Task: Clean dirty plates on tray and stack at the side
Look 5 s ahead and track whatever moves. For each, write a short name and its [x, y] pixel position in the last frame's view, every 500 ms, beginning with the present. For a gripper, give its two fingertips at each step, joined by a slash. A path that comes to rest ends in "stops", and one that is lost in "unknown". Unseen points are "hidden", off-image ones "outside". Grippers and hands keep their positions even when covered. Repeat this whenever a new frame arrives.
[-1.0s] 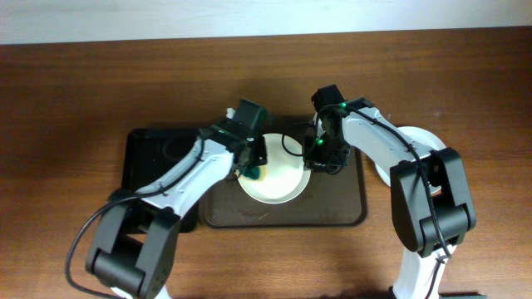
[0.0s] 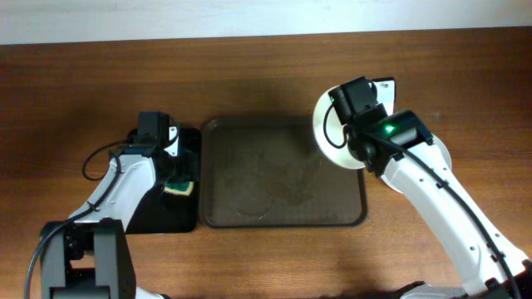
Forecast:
white plate: [347, 126] [369, 112] [417, 135] [412, 161] stops
robot's left gripper: [158, 171]/[192, 168] [174, 179]/[182, 178] [154, 165]/[193, 160] [153, 163]/[192, 158] [114, 176]/[161, 164] [111, 209]/[161, 200] [112, 210]/[161, 201] [112, 210]/[161, 201] [104, 222]/[155, 212] [113, 196]/[162, 191] [130, 190]/[175, 188]
robot's right gripper: [386, 127]/[386, 127] [400, 113]/[400, 113] [466, 164]/[466, 164] [427, 170]/[448, 184] [397, 157]/[445, 158] [395, 198]/[444, 199] [385, 174]/[433, 168] [372, 183]/[415, 177] stops

